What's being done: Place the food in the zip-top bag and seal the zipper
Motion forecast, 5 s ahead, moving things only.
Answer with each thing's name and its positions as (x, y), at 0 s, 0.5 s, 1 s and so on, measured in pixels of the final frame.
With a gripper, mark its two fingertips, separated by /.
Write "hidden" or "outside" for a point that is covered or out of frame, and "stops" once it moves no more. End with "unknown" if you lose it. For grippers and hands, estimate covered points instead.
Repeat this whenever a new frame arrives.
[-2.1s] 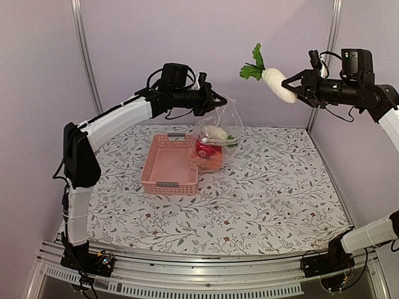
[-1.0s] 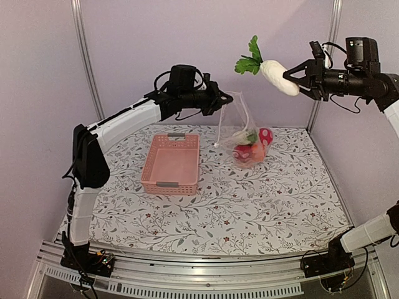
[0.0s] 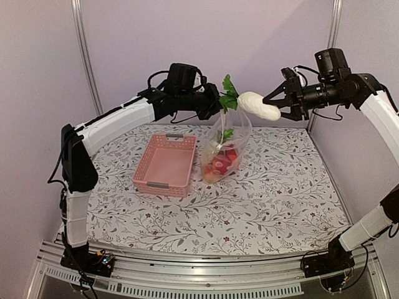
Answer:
white toy radish with green leaves: (253, 103) (245, 131) (237, 138) (230, 148) (227, 143) (226, 139) (240, 136) (233, 145) (234, 141) (234, 144) (229, 153)
clear zip-top bag with toy food: (224, 146) (225, 146) (227, 148) (228, 149) (226, 144) (226, 144) (246, 152) (245, 155) (241, 153) (231, 154) (230, 158)
robot's left gripper: (229, 104)/(229, 104) (228, 108)/(228, 108) (236, 109)/(236, 109) (229, 119)/(229, 119) (231, 109)/(231, 108) (228, 106)/(232, 103) (178, 104)/(198, 106) (209, 151)/(220, 159) (225, 142)/(226, 142) (223, 128)/(224, 129) (215, 140)/(217, 142)
robot's right gripper: (264, 102)/(269, 112) (255, 127)/(262, 137) (243, 126)/(250, 136) (242, 96)/(257, 120) (243, 127)/(256, 133) (239, 125)/(239, 125) (253, 118)/(253, 118) (250, 118)/(250, 118) (253, 111)/(256, 119) (272, 82)/(281, 92) (247, 109)/(256, 108)

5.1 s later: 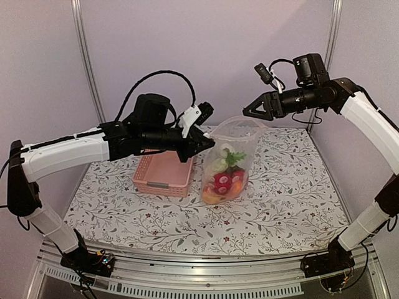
white toy radish with green leaves: (228, 154) (225, 157) (222, 154) (222, 155) (223, 156) (223, 157) (214, 164) (211, 166) stops
clear zip-top bag with toy food: (229, 159) (223, 164) (221, 163) (220, 163) (219, 163) (219, 163) (211, 170) (207, 172) stops
robot's left gripper: (213, 142)/(214, 144) (202, 146)/(203, 148) (197, 140)/(201, 146) (197, 130)/(198, 132) (201, 135)/(202, 136) (200, 137)/(200, 137) (189, 144)/(189, 144) (185, 147)/(185, 147) (183, 147)/(183, 147) (183, 146)/(183, 146) (182, 142)/(183, 144)
robot's right gripper: (244, 113)/(251, 111) (215, 147)/(220, 138) (213, 135)/(213, 135) (213, 134)/(213, 134) (213, 130)/(213, 130) (211, 124)/(218, 116) (196, 125)/(203, 116) (180, 135)/(184, 126) (180, 133)/(182, 129) (180, 133)/(181, 131) (181, 134)/(182, 133)

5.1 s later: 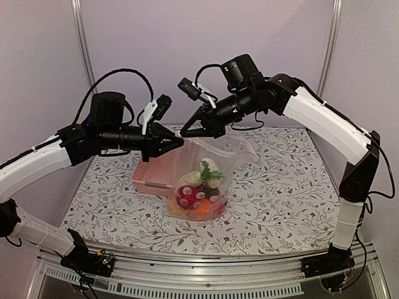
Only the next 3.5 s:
white toy radish with green leaves: (210, 168) (210, 169) (205, 169) (199, 167) (198, 170) (200, 168) (215, 166) (227, 162)
clear zip-top bag with toy food: (205, 174) (204, 174) (200, 172) (196, 171) (196, 174) (197, 171) (209, 168) (219, 171)
robot's left gripper: (182, 141)/(183, 142) (182, 138)/(182, 138) (164, 136)/(164, 136) (158, 135)/(158, 135) (155, 137)/(155, 137) (162, 130)/(162, 130) (206, 119)/(206, 119) (198, 92)/(212, 96)
robot's right gripper: (182, 134)/(182, 134) (186, 132)/(186, 131) (211, 134)/(212, 133) (230, 137)/(230, 136) (245, 141)/(246, 140) (251, 124)/(255, 120) (261, 100)/(273, 96) (264, 98)/(285, 96)

